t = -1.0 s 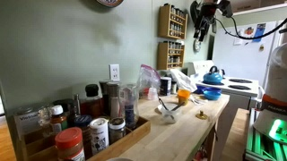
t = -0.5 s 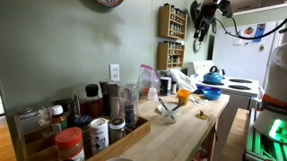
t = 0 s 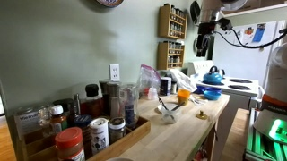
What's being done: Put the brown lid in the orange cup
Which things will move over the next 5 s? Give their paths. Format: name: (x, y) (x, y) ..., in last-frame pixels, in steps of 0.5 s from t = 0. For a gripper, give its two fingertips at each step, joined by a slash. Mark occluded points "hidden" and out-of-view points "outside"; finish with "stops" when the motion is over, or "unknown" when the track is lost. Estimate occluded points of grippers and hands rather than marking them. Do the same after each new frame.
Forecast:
gripper: (202, 57)/(198, 57) (202, 62)/(198, 64) (201, 66)/(199, 69) (199, 81)/(199, 85) (197, 93)/(198, 99) (205, 101)/(210, 108) (205, 104)/(212, 111) (202, 106)/(210, 115) (202, 110)/(206, 116) (201, 113)/(203, 116) (199, 112)/(201, 114)

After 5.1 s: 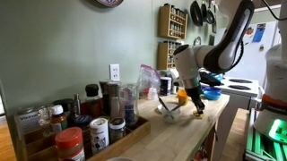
brown lid: (199, 114) (193, 102) (188, 97) (182, 88) (184, 87) (185, 89) (185, 90) (185, 92) (184, 93) stops
gripper: (199, 111)/(200, 113) (193, 100)/(193, 101) (189, 94)/(189, 95) (182, 86)/(181, 86) (184, 85)/(183, 85) (186, 87)/(185, 88) (186, 88)/(185, 89) (186, 89)/(185, 90) (186, 90)/(185, 91) (186, 88)/(181, 91) (184, 79)/(179, 83)

